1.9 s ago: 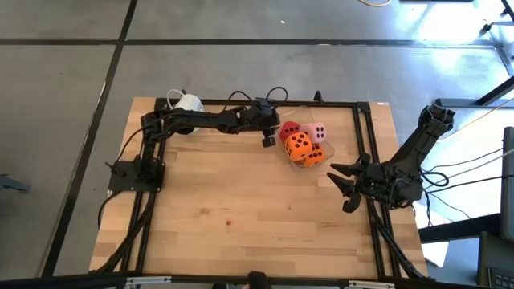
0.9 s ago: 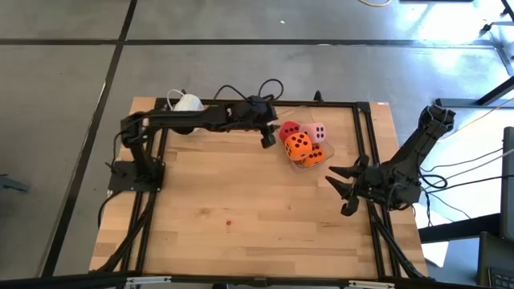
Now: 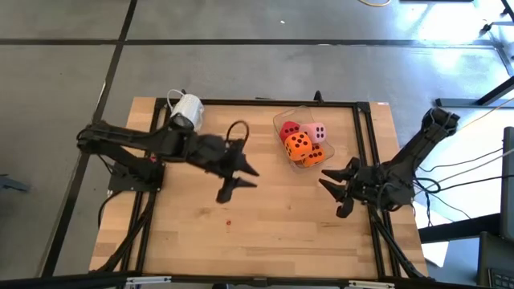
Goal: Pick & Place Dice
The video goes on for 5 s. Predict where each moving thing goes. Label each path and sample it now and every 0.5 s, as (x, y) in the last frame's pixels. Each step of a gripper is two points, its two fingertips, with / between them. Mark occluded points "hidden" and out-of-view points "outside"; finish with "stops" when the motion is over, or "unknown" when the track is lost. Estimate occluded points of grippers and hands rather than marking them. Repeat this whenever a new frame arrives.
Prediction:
robot's left gripper: (259, 176)/(258, 184) (250, 183)/(249, 191) (240, 190)/(239, 197) (235, 199)/(233, 207) (234, 206)/(232, 213) (234, 211)/(233, 218) (231, 217)/(229, 224) (229, 224)/(228, 231) (230, 221)/(229, 227) stops
robot's right gripper: (320, 179)/(322, 171) (314, 187)/(314, 177) (313, 192)/(312, 181) (313, 191)/(312, 181) (311, 187)/(311, 176) stops

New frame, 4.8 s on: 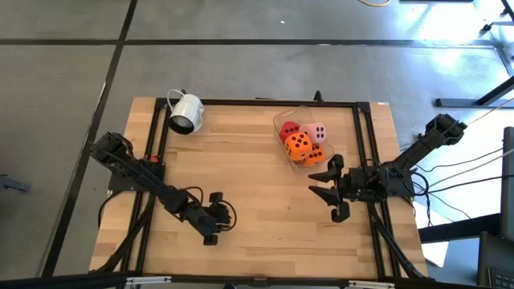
small red die: (229, 222) hidden hidden hidden hidden (237, 201) (244, 167) (254, 132) (264, 110) (283, 112) (286, 116)
robot's left gripper: (230, 220)/(229, 226) (231, 219)/(230, 225) (230, 220)/(230, 226) (229, 222)/(229, 226) (232, 220)/(231, 221) (240, 203)/(240, 204) (246, 166)/(246, 167) (255, 128)/(255, 130) (262, 106)/(263, 107) (287, 108)/(287, 109) (287, 119)/(287, 120)

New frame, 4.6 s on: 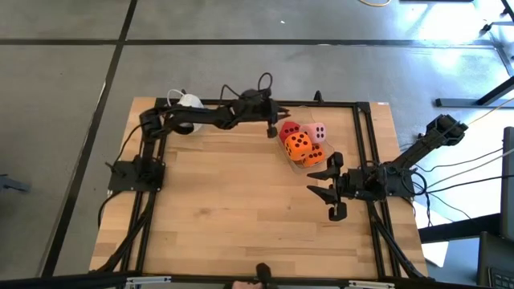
robot's left gripper: (289, 110)/(289, 111) (287, 119)/(287, 121) (284, 116)/(285, 120) (285, 117)/(286, 121) (288, 127)/(289, 130) (290, 148)/(290, 150) (285, 164)/(284, 166) (262, 173)/(262, 174) (236, 170)/(236, 171) (220, 171)/(220, 171) (212, 167)/(212, 167)
robot's right gripper: (307, 186)/(307, 175) (307, 186)/(307, 175) (307, 186)/(307, 175) (307, 186)/(307, 175) (307, 186)/(307, 175) (307, 186)/(307, 175) (308, 185)/(308, 174) (308, 185)/(308, 174) (308, 185)/(308, 174) (305, 182)/(304, 171) (304, 175)/(302, 165)

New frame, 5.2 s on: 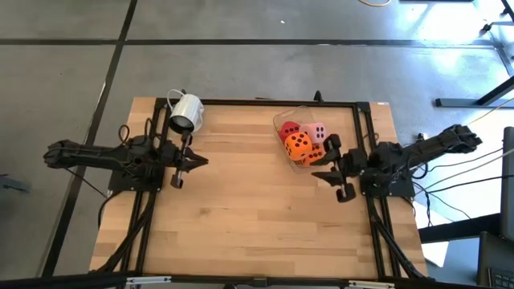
robot's left gripper: (211, 162)/(211, 162) (212, 150)/(212, 150) (212, 145)/(212, 145) (212, 154)/(212, 154) (212, 164)/(212, 164) stops
robot's right gripper: (310, 173)/(308, 164) (308, 157)/(307, 149) (307, 149)/(307, 142) (308, 152)/(308, 145) (313, 153)/(313, 147) (323, 154)/(322, 148) (329, 152)/(328, 145) (333, 160)/(331, 154) (329, 161)/(327, 155) stops

